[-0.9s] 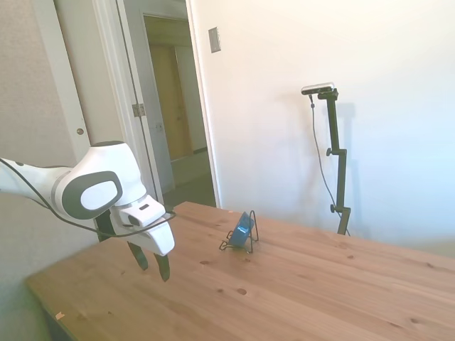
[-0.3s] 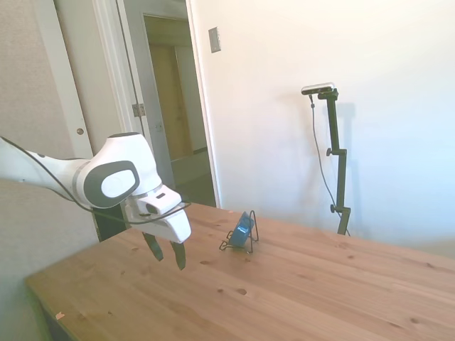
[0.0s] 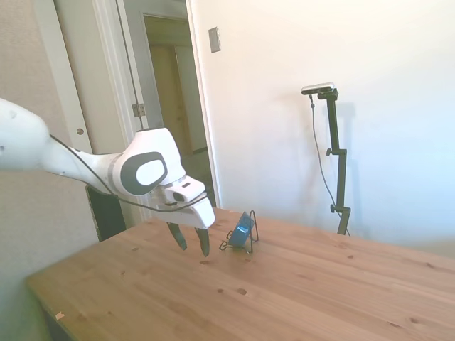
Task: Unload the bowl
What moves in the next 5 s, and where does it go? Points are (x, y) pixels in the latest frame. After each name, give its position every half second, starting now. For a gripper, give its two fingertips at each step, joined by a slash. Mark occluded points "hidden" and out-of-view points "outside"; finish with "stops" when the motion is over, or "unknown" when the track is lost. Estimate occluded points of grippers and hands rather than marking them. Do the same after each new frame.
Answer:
blue bowl: (241, 230) (241, 230) (241, 230) (241, 230) (241, 230) (241, 230) (241, 230) (241, 230) (241, 229) (236, 224) (221, 219)
gripper: (209, 252)/(189, 246) (233, 231)/(214, 229) (246, 221)/(229, 221) (247, 213)/(231, 215) (245, 212)/(230, 215) (247, 214)/(232, 217) (248, 215)/(234, 219) (246, 217)/(238, 220) (243, 220)/(242, 221) (242, 216)/(242, 216) (224, 210)/(224, 210)

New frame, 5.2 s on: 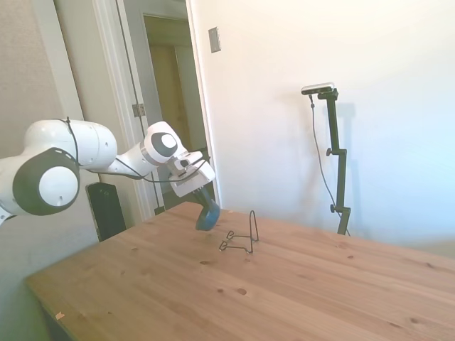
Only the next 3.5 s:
blue bowl: (208, 216) (187, 215) (172, 229) (176, 244) (190, 267) (198, 279) (202, 280) (205, 280)
gripper: (209, 209)/(209, 209) (190, 211)/(190, 211) (174, 224)/(174, 224) (182, 244)/(182, 244) (199, 274)/(199, 274) (207, 288)/(207, 288) (210, 291)/(209, 289) (207, 279)/(197, 270)

